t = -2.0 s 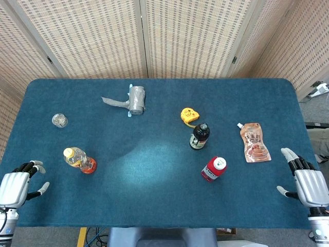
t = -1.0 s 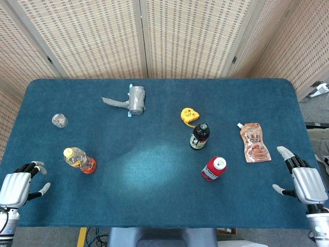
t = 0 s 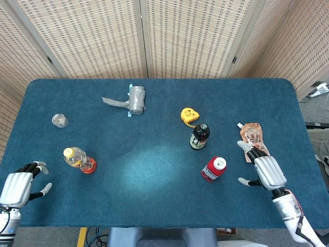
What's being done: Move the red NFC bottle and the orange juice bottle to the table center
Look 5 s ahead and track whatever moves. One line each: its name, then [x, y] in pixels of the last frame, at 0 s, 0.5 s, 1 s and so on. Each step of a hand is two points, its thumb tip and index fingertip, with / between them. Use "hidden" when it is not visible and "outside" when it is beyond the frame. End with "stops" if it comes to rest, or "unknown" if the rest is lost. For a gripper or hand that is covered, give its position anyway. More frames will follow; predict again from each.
red NFC bottle with white cap: [213, 169] [213, 169] [212, 169] [212, 168] [210, 164] [203, 161] [188, 156] [172, 152] [163, 148] [159, 143] [159, 141]
left robot hand: [51, 184]/[47, 173] [50, 184]/[46, 173] [49, 183]/[45, 172] [48, 183]/[43, 173] [48, 183]/[43, 174] [47, 183]/[42, 174] [44, 181]/[39, 173] [40, 180]/[35, 173] [39, 180]/[33, 174] [40, 181]/[34, 176] [41, 181]/[35, 176]
right robot hand: [239, 179]/[238, 142] [225, 180]/[220, 144] [215, 179]/[210, 146] [213, 177]/[208, 152] [211, 174]/[207, 152] [204, 171]/[200, 149] [189, 166]/[183, 144] [172, 161]/[167, 140] [163, 156]/[157, 136] [159, 151]/[154, 131] [159, 148]/[154, 124]

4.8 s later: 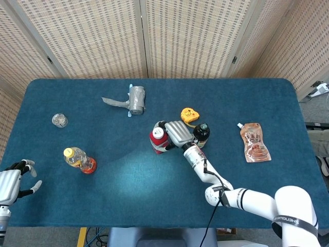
left robot hand: [41, 181]/[35, 176] [41, 181]/[35, 176] [42, 182]/[36, 176] [45, 182]/[39, 177] [48, 182]/[43, 176] [51, 177]/[44, 166] [60, 172]/[50, 146] [75, 172]/[64, 140] [84, 171]/[75, 140] [87, 169]/[80, 143] [89, 164]/[83, 146]
right robot hand: [158, 149]/[154, 128] [159, 148]/[153, 119] [162, 147]/[153, 113] [182, 146]/[172, 110] [214, 151]/[205, 115] [248, 167]/[243, 133] [271, 183]/[272, 150] [275, 188]/[279, 156] [277, 190]/[281, 158] [279, 191]/[284, 158] [281, 191]/[286, 159]

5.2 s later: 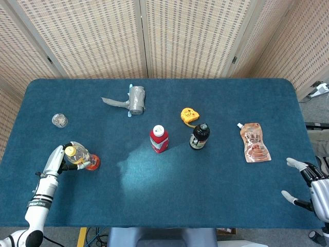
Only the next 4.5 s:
orange juice bottle with yellow cap: [82, 157] [95, 148] [108, 144] [113, 144] [116, 144] stops
left robot hand: [90, 163]/[84, 147] [102, 154]/[95, 137] [116, 150]/[108, 131] [119, 151]/[113, 131] [122, 152]/[116, 132] [123, 152]/[119, 130] [118, 154]/[113, 126] [103, 161]/[97, 128] [77, 175]/[72, 143] [59, 186]/[54, 161]
right robot hand: [282, 191]/[287, 159] [284, 192]/[289, 160] [284, 192]/[290, 160] [285, 192]/[290, 159] [285, 192]/[291, 159] [286, 191]/[292, 159] [286, 191]/[292, 159] [287, 191]/[292, 158] [293, 189]/[298, 156] [298, 187]/[303, 155]

